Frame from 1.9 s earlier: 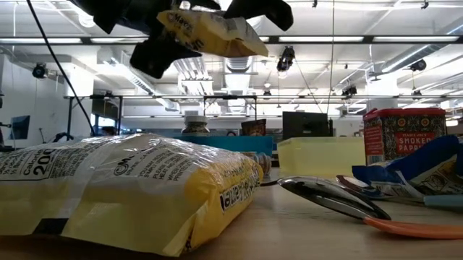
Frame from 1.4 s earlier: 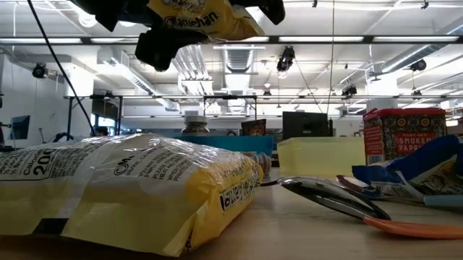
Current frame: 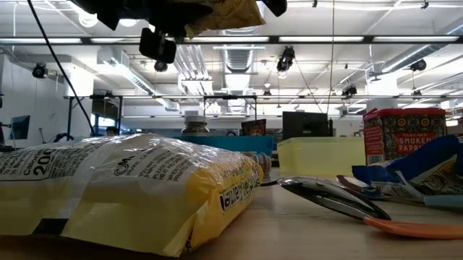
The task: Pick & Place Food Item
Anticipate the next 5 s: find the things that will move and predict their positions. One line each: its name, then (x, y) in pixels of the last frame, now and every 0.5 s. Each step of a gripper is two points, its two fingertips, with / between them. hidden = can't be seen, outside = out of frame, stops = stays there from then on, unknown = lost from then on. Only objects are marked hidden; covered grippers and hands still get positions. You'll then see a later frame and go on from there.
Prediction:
yellow ramen packet: (216, 10) (188, 25) (146, 85) (153, 115) (148, 126) (140, 132) (137, 139) (139, 143) hidden hidden hidden
blue snack bag: (416, 170) (416, 170) (416, 170) (416, 170) (416, 170) (416, 170) (416, 170) (416, 170) (416, 170) (418, 171) (424, 175)
spoon with light blue handle: (399, 196) (399, 196) (399, 196) (399, 196) (399, 196) (399, 196) (399, 196) (399, 196) (399, 196) (402, 198) (408, 202)
robot's left gripper: (210, 6)/outside (187, 31)/(193, 15) (145, 94)/(154, 87) (153, 117)/(160, 116) (148, 146)/(154, 145) (136, 149)/(154, 147) (138, 130)/(157, 127) (136, 97)/(158, 93) (135, 92)/(157, 85) stops
robot's right gripper: outside/(223, 1) outside/(254, 20) (251, 8)/(266, 30) (270, 25)/(284, 42) (285, 38)/(298, 52) (287, 44)/(301, 57) (309, 42)/(308, 57) (430, 68)/(384, 91) (449, 65)/(395, 92) (432, 93)/(383, 111) (414, 120)/(376, 131)

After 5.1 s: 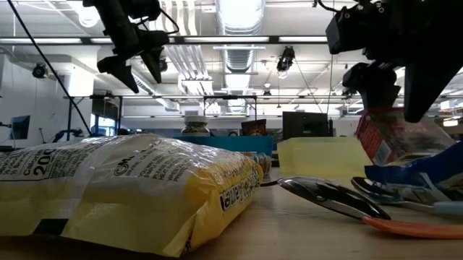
red smoked paprika tin: (405, 145) (405, 163) stops
robot's right gripper: (412, 123)/(375, 132) (402, 124)/(373, 132) (344, 98)/(386, 119) (362, 136)/(416, 145) (355, 101)/(400, 106) (359, 106)/(413, 108) (358, 109)/(424, 111) (328, 103)/(386, 115) (345, 130)/(416, 136) (361, 139)/(434, 138) (362, 168)/(436, 165)

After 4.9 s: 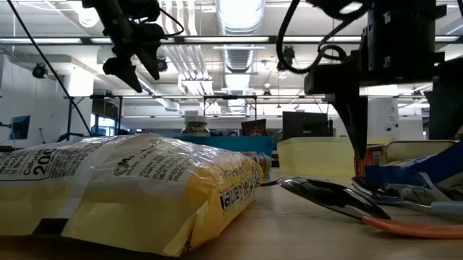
red smoked paprika tin: (405, 163) (392, 162) (381, 152) (358, 131) (293, 71) (254, 38) (238, 26) (227, 18) (224, 17) stops
robot's left gripper: (141, 92)/(157, 80) (143, 91)/(158, 74) (144, 89)/(159, 70) (145, 88)/(159, 68) (161, 73)/(178, 43) (186, 46)/(200, 5) (203, 43)/outside (206, 36)/outside (213, 51)/(229, 8) (222, 37)/(230, 10) (223, 33)/(230, 8)
robot's right gripper: (363, 157)/(436, 154) (367, 190)/(425, 187) (362, 179)/(408, 174) (343, 152)/(380, 151) (279, 83)/(300, 86) (244, 51)/(259, 53) (236, 43)/(248, 43) (226, 34)/(235, 35) (220, 33)/(230, 35) (219, 35)/(230, 36) (220, 36)/(233, 36)

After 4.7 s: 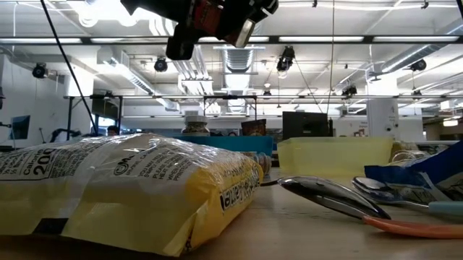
red smoked paprika tin: (222, 20) (224, 18) (224, 19) (216, 36) (212, 65) (208, 96) (206, 123) (208, 137) (203, 148) stops
jar with white lid: (195, 140) (195, 140) (195, 140) (195, 140) (195, 140) (195, 140) (195, 140) (194, 140) (186, 139) stops
robot's left gripper: (223, 35)/(230, 9) (223, 36)/(230, 11) (227, 33)/(233, 9) (222, 41)/(230, 20) (210, 86)/(224, 75) (208, 116)/(223, 109) (201, 127)/(217, 122) (200, 135)/(217, 132) (187, 148)/(204, 145) (184, 148)/(210, 144) (191, 133)/(217, 125)
robot's right gripper: (220, 35)/(231, 35) (226, 39)/(241, 40) (242, 19)/(253, 23) (266, 20)/(276, 22) (293, 14)/(304, 19) (295, 15)/(306, 19) (301, 26)/(310, 27) (302, 30)/(311, 31) (303, 30)/(311, 31) (303, 30)/(311, 31) (302, 33)/(314, 34)

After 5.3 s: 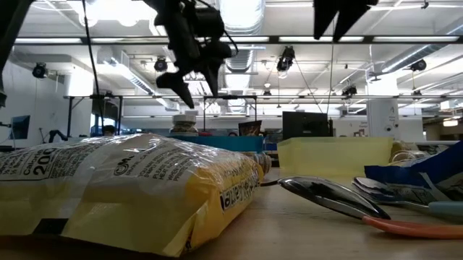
small glass spice jar: (411, 164) (411, 164) (411, 164) (411, 164) (411, 164) (411, 164) (411, 164) (411, 164) (417, 164) (422, 164) (422, 164)
robot's left gripper: (192, 107)/(215, 96) (191, 82)/(208, 65) (186, 79)/(199, 61) (178, 80)/(190, 61) (173, 69)/(185, 49) stops
robot's right gripper: (317, 39)/(335, 41) (356, 67)/(402, 64) (352, 102)/(408, 102) (371, 97)/(369, 95) (433, 122)/(391, 117) (451, 152)/(394, 143) (445, 171)/(388, 157) (441, 177)/(392, 165) (417, 176)/(402, 172) (360, 119)/(364, 121) (372, 132)/(416, 133)

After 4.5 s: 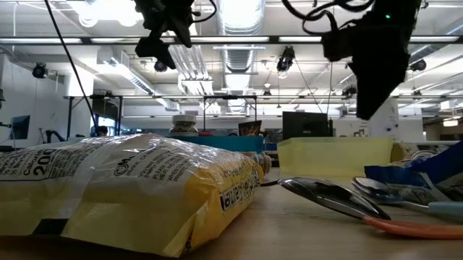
small glass spice jar: (422, 164) (422, 164) (422, 164) (422, 164) (422, 164) (404, 152) (363, 86) (312, 30) (279, 13) (273, 11) (273, 12)
robot's left gripper: (173, 68)/(188, 47) (173, 68)/(187, 46) (172, 64)/(186, 42) (172, 64)/(187, 41) (172, 64)/(187, 40) (172, 64)/(187, 40) (183, 54)/(199, 25) (236, 30)/outside (242, 36)/outside (252, 31)/outside (252, 30)/outside
robot's right gripper: (360, 119)/(364, 121) (372, 132)/(416, 133) (392, 150)/(444, 148) (400, 163)/(455, 164) (402, 177)/(447, 178) (410, 178)/(438, 177) (365, 102)/(374, 108) (307, 32)/(314, 38) (271, 23)/(278, 30) (265, 22)/(271, 30) (267, 26)/(274, 34)

